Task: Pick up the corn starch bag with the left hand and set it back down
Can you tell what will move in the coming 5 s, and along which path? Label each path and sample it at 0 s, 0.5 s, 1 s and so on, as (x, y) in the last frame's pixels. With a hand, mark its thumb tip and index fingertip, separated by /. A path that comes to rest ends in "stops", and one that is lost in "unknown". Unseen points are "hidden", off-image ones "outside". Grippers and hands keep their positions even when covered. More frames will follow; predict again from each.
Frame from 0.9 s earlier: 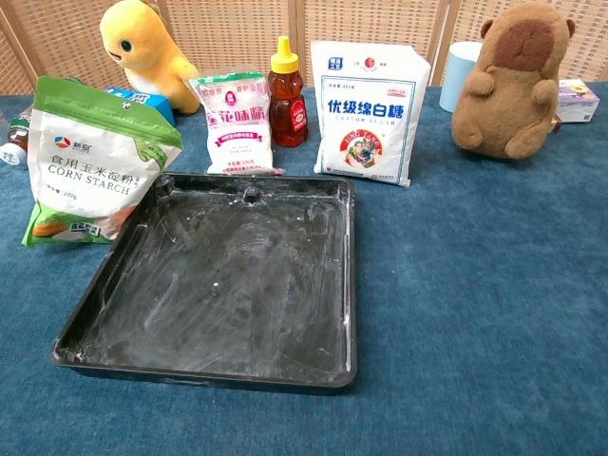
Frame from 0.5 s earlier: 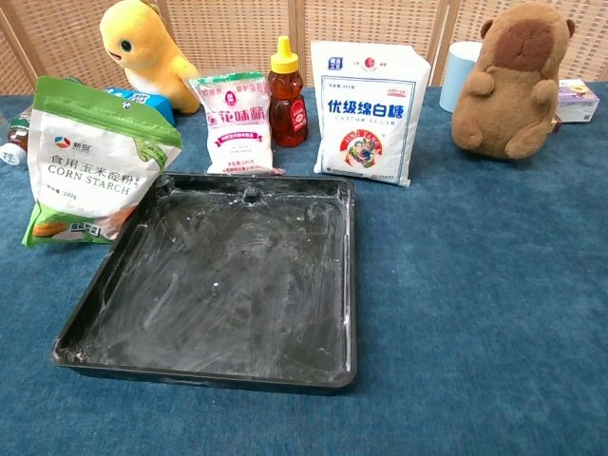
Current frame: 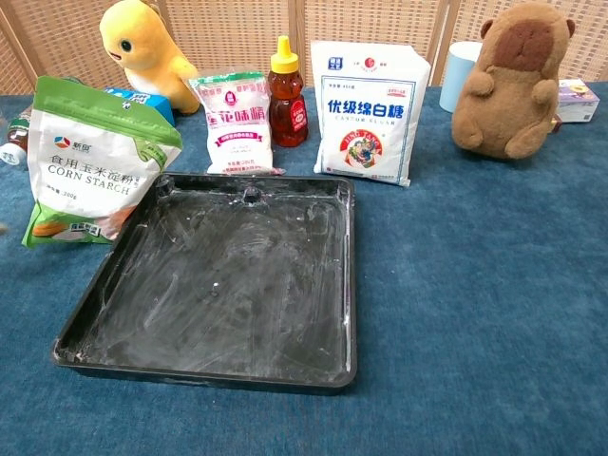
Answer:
green and white corn starch bag: (93, 163) (93, 163) (92, 159) (90, 141) (85, 144) (131, 161) (164, 166) (140, 138) (77, 92) (68, 129) (92, 147)
left five-fingered robot hand: (7, 229)/(0, 176) (80, 237)/(52, 178) (96, 226)/(84, 182) (76, 188)/(79, 150) (40, 140)/(72, 121) (90, 107)/(133, 118) (123, 110)/(164, 113) (95, 119)/(129, 103) (76, 158)/(73, 117) (73, 197)/(56, 157) (30, 191)/(21, 154)

